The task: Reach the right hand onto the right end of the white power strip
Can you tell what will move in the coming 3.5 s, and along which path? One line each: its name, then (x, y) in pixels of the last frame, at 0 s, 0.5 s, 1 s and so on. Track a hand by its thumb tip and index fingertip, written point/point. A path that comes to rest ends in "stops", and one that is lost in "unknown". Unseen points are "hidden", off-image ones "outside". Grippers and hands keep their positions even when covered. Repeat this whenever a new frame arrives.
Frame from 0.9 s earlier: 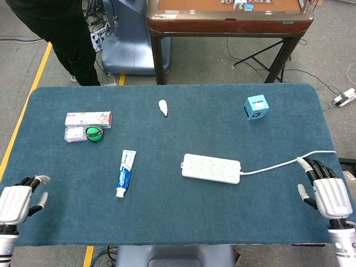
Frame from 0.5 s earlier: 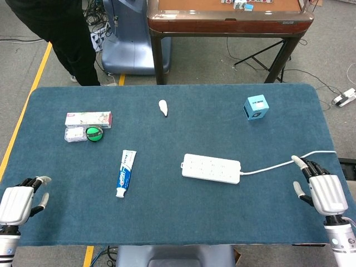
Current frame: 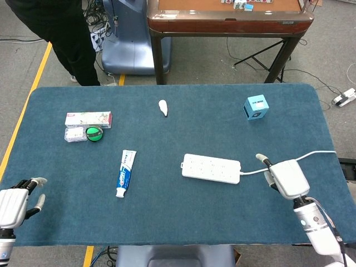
left robot hand: (44, 195)/(47, 181) (38, 194)/(40, 180) (37, 193)/(40, 180) (37, 193)/(40, 180) (36, 192)/(39, 180) (36, 192)/(38, 180) (37, 193)/(39, 180) (40, 194)/(43, 181)
right robot hand: (266, 172)/(256, 156) (250, 172)/(241, 161) (246, 174)/(238, 163) (241, 175)/(234, 166) (238, 175)/(231, 168) (237, 176)/(230, 168) (246, 176)/(238, 166) (273, 177)/(269, 163)

